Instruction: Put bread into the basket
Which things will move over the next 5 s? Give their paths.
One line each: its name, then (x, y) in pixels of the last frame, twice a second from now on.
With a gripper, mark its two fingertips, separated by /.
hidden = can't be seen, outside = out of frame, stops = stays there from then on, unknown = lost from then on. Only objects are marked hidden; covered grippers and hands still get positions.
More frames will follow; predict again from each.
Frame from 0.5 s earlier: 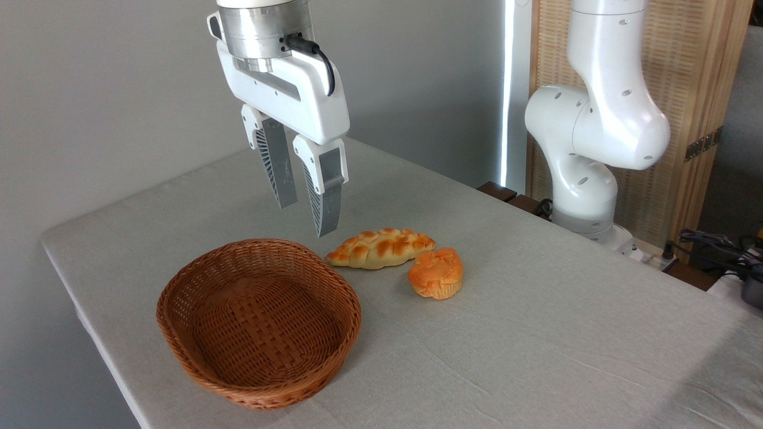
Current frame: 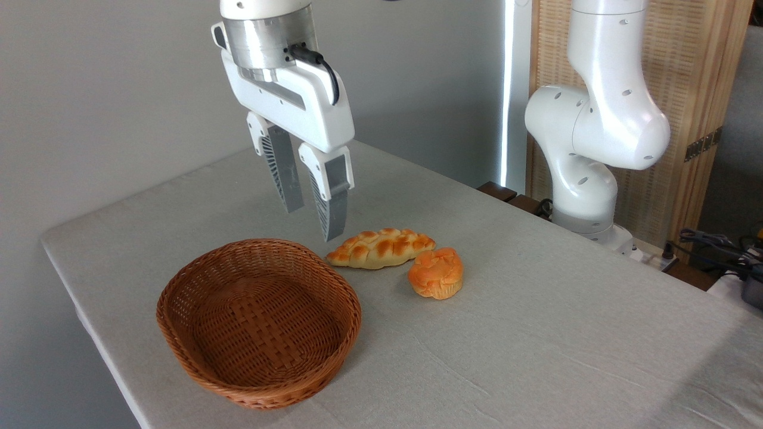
round orange muffin: (435, 273) (435, 273) (435, 273) (435, 273) (435, 273) (436, 273) (433, 271) (379, 267) (296, 281) (286, 328) (288, 338)
white robot gripper with gray fingers: (294, 210)/(334, 238) (356, 225)/(392, 253) (417, 240)/(451, 267) (424, 251)/(454, 277) (432, 261)/(453, 281) (436, 265)/(450, 279) (437, 266)/(444, 274) (385, 259)/(390, 267) (304, 273)/(305, 284) (290, 318)/(293, 330) (284, 310)/(293, 340)

